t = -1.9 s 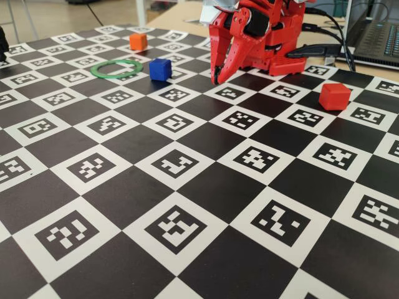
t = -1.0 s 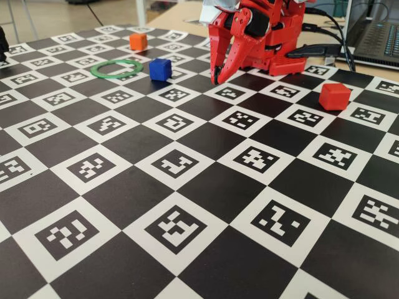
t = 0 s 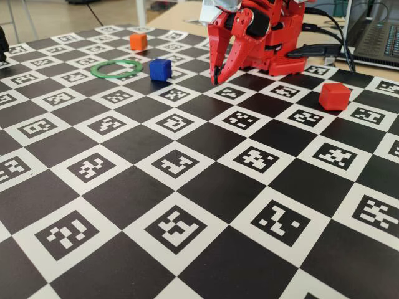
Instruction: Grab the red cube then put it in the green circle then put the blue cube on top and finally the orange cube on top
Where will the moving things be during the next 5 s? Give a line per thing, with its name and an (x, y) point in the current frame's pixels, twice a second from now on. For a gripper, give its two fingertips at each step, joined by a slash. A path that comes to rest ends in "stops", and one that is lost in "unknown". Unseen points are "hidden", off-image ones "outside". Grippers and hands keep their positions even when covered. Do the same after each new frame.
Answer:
red robot gripper: (214, 84)/(219, 83) (214, 84)/(219, 83) (206, 59)/(210, 59) outside outside outside outside (343, 29)/(351, 44) (348, 60)/(354, 78) (346, 78)/(352, 98) (343, 85)/(350, 105)

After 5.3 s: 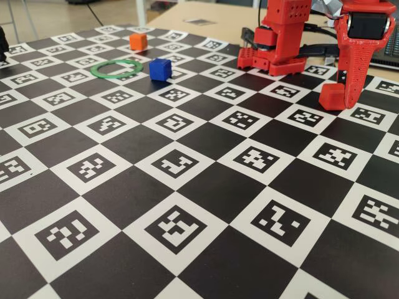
red cube: (335, 97) (335, 97) (335, 97) (335, 97) (335, 97) (334, 95) (334, 79) (286, 28) (197, 0) hidden hidden
red robot gripper: (341, 88)/(349, 108) (335, 91)/(342, 111) (331, 93)/(340, 115) (328, 94)/(343, 115) (325, 94)/(340, 114) (326, 94)/(335, 108) (325, 78)/(334, 92) (282, 27)/(282, 39) (200, 0)/(186, 7) outside outside

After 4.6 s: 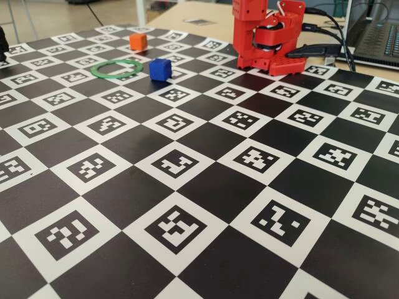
red cube: hidden hidden hidden (116, 37) (118, 48) (117, 51) (118, 54) (119, 56) (118, 57) (117, 59) (116, 60)
red robot gripper: outside outside outside (123, 39)/(102, 45) (125, 49)/(105, 55) (125, 52)/(105, 59) (125, 54)/(106, 61) (126, 56)/(106, 63) (125, 58)/(106, 64) (124, 59)/(104, 66) (123, 60)/(103, 67)

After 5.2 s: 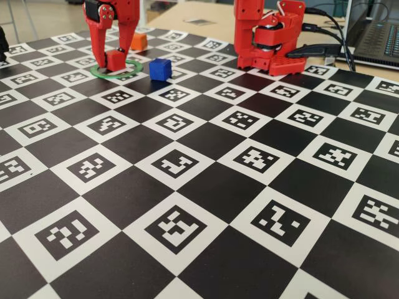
red robot gripper: (122, 61)/(102, 68) (126, 63)/(93, 71) (128, 58)/(81, 62) (121, 26)/(69, 24) (140, 6)/(88, 5) (164, 3)/(115, 2) (174, 32)/(131, 37) (176, 56)/(136, 62) (175, 65)/(135, 72) (174, 70)/(136, 78) (172, 70)/(138, 79)

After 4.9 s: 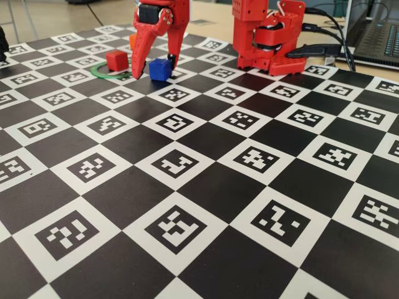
blue cube: (160, 70) (160, 70) (160, 70) (160, 70) (163, 69) (149, 28) (137, 4) (126, 6) (116, 7) (117, 28) (118, 39)
red robot gripper: (172, 70)/(137, 79) (170, 70)/(142, 80) (168, 70)/(140, 80) (170, 70)/(150, 83) (170, 70)/(156, 80) (156, 30)/(141, 39) (145, 7)/(127, 14) (135, 9)/(116, 15) (125, 11)/(104, 16) (126, 31)/(105, 37) (126, 42)/(106, 49)

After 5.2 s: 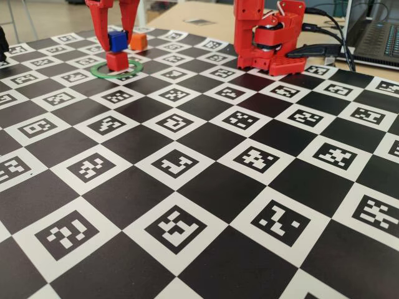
red robot gripper: (127, 44)/(107, 51) (127, 45)/(106, 53) (125, 47)/(105, 54) (126, 47)/(102, 55) (127, 47)/(99, 55) (128, 48)/(87, 55) (133, 41)/(84, 45) (135, 9)/(83, 11) outside outside outside

